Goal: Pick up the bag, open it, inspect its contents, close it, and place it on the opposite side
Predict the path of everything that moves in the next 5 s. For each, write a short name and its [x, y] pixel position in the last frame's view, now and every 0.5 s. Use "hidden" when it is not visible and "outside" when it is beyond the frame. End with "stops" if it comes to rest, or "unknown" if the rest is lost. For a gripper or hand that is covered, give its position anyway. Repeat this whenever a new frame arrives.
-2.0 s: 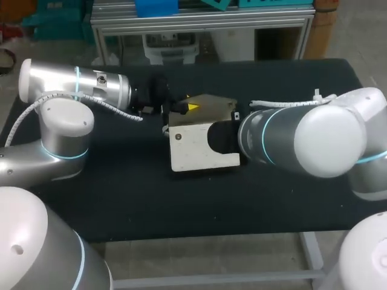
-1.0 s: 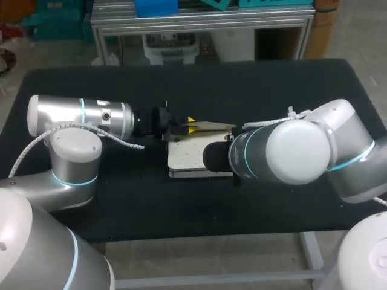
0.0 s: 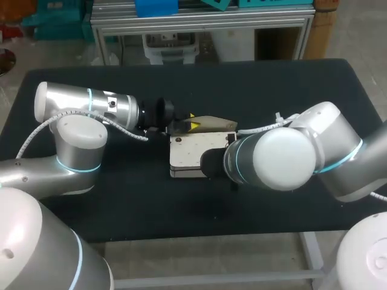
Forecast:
robot's left gripper: [196, 122] [197, 123] [197, 124] [196, 125] [195, 122] [195, 136] [195, 145] [194, 140] [195, 149] [194, 143] [194, 144]

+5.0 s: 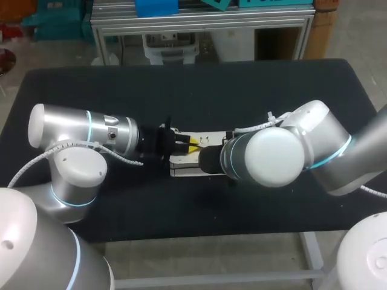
robot's left gripper: [194, 145] [192, 149] [191, 140] [183, 134] [177, 125] [173, 124] [168, 120] [170, 124] [167, 130] [167, 131] [167, 135]
robot's right gripper: [223, 157] [223, 158] [223, 157] [222, 155] [234, 136] [238, 118] [239, 115] [246, 115] [256, 118] [258, 119] [254, 127]

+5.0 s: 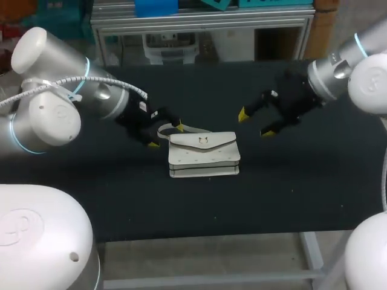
robot's left gripper: [167, 134] [167, 138] [170, 141] [172, 143] [175, 146] [177, 144] [177, 147] [177, 144] [180, 142] [178, 145] [180, 145]
robot's right gripper: [255, 126] [248, 134] [238, 139] [232, 142] [232, 146] [233, 143] [234, 146] [234, 142] [235, 140] [236, 145] [236, 143]

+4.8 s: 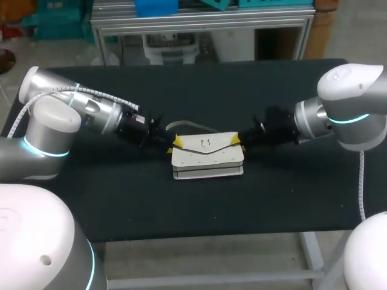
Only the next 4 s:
small white handbag: [207, 155] [209, 156] [209, 155] [197, 148] [187, 142] [167, 131] [135, 113] [109, 101] [100, 98]
robot's left gripper: [177, 146] [175, 150] [180, 156] [168, 149] [155, 140] [148, 133] [104, 110] [77, 95] [71, 93]
robot's right gripper: [236, 145] [243, 145] [260, 143] [276, 137] [284, 133] [293, 126] [318, 112] [316, 106] [316, 105]

